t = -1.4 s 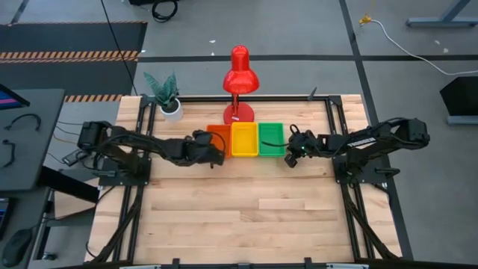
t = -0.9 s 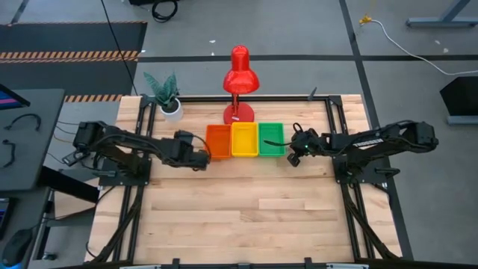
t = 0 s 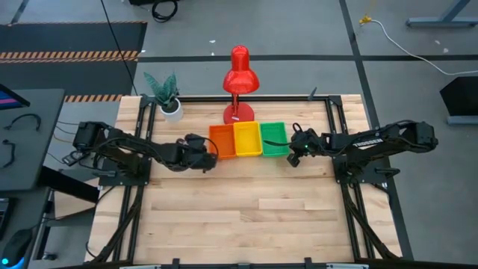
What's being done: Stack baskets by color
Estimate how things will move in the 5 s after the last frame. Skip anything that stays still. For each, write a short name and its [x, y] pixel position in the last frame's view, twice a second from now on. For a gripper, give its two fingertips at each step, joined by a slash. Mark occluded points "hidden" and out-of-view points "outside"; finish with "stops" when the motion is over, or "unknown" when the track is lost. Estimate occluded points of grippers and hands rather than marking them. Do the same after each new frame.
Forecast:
robot's left gripper: [206, 147]/[206, 147] [201, 145]/[201, 145] [200, 146]/[200, 146] [201, 158]/[201, 158] [201, 159]/[202, 160] [204, 154]/[205, 155] [198, 149]/[198, 149] [184, 151]/[184, 152] [188, 155]/[187, 157] stops
robot's right gripper: [289, 147]/[289, 146] [284, 148]/[284, 147] [287, 148]/[287, 148] [294, 155]/[294, 155] [306, 162]/[306, 162] [301, 161]/[301, 160] [300, 157]/[300, 156] [300, 157]/[300, 156] [300, 157]/[300, 156] [302, 164]/[302, 163] [302, 165]/[302, 164]

